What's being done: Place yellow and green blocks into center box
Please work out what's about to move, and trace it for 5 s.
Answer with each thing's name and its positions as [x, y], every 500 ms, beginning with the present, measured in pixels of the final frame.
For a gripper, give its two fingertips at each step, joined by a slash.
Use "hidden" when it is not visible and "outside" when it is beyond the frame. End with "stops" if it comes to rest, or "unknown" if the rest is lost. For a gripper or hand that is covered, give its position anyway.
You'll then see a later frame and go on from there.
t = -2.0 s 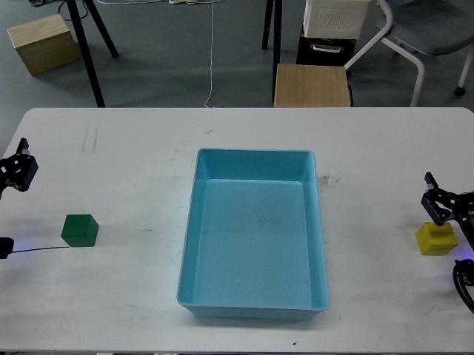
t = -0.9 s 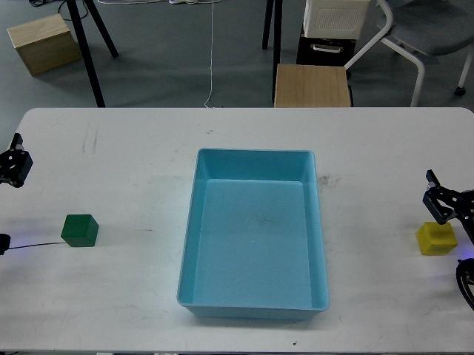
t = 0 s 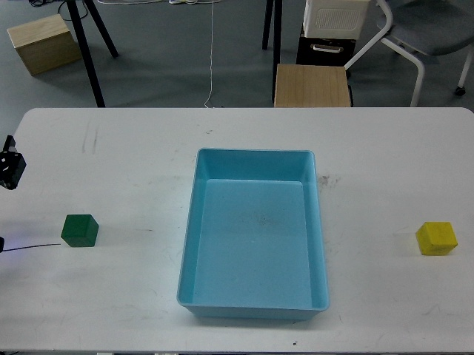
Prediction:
robot's left gripper: outside/[14, 139] outside/[3, 137] outside/[1, 136] outside outside outside stops
robot's right gripper: outside outside outside outside outside [422, 188]/[459, 183] [414, 216]/[450, 210] [412, 225]/[448, 220] [414, 235]/[449, 229] [413, 240]/[448, 236] [414, 240]/[448, 236]

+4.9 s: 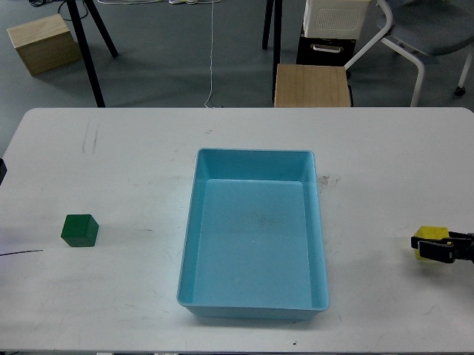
yellow block: [432, 243] [432, 243] [430, 244] [429, 244] [423, 244] [417, 203] [401, 105] [312, 150] [264, 199] [249, 211] [236, 228]
robot's right gripper: [413, 240]/[447, 236] [414, 243]/[447, 240] [413, 240]/[441, 238] [411, 240]/[439, 238] [413, 241]/[429, 240] [411, 222]/[425, 221] [392, 96]/[401, 101] [313, 144]/[322, 146] [264, 192]/[274, 191] [235, 209]/[247, 207] [228, 212]/[256, 206]

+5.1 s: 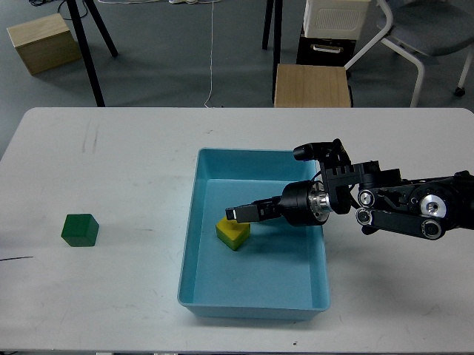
robot's left gripper: outside outside outside outside outside outside outside outside outside [53, 175]/[11, 160] [46, 226]/[5, 216]
robot's right gripper: [228, 212]/[256, 206] [236, 146]/[263, 152] [394, 33]/[406, 66] outside outside outside outside outside outside outside outside

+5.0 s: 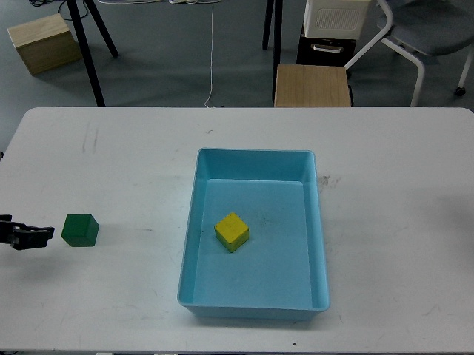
green block: [80, 231] [80, 231] [81, 229] [83, 228] [83, 228] [83, 228] [83, 228] [83, 228] [83, 228] [80, 210] [70, 153]
robot's left gripper: [46, 227]/[5, 216] [63, 230]/[24, 221] [72, 228]/[33, 220] [68, 216]/[29, 208] [70, 213]/[30, 205] [86, 217]/[48, 209] [88, 220]/[50, 213] [96, 225]/[58, 217] [98, 229]/[68, 222] [90, 225]/[70, 220] [68, 168]/[47, 166]

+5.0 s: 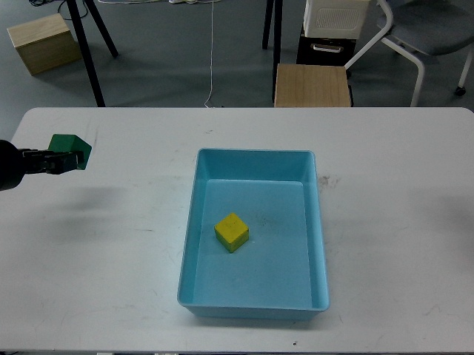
green block: [70, 152] [120, 138] [164, 146] [196, 176] [248, 214] [290, 272] [288, 276] stops
robot's left gripper: [69, 164]/[48, 162] [148, 122]/[128, 118] [163, 140]/[144, 135] [195, 180]/[177, 175] [248, 197]/[227, 183] [255, 191]/[224, 170] [89, 13]/[56, 30] outside [35, 88]/[45, 128] [64, 86]/[93, 121] [65, 87]/[105, 112]
robot's right gripper: outside outside outside outside outside outside outside outside outside [449, 94]/[457, 131] [430, 58]/[399, 101]

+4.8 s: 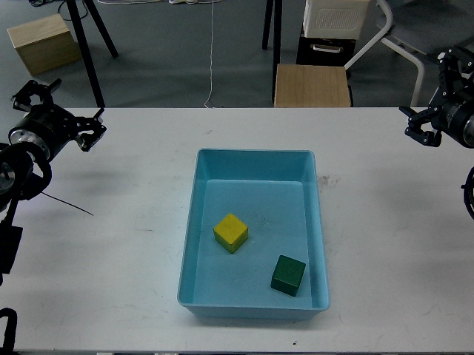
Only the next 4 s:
robot's left gripper: [65, 84]/[103, 112] [64, 97]/[105, 116] [49, 110]/[90, 119] [23, 128]/[64, 126] [47, 111]/[89, 115] [108, 100]/[148, 113] [119, 92]/[160, 107] [116, 87]/[157, 101] [89, 126]/[130, 131]
robot's right gripper: [432, 61]/[413, 109] [402, 56]/[362, 90] [415, 87]/[370, 99] [426, 105]/[383, 111] [424, 112]/[381, 123] [431, 108]/[386, 123] [430, 108]/[386, 125] [431, 112]/[386, 129] [468, 117]/[419, 129]

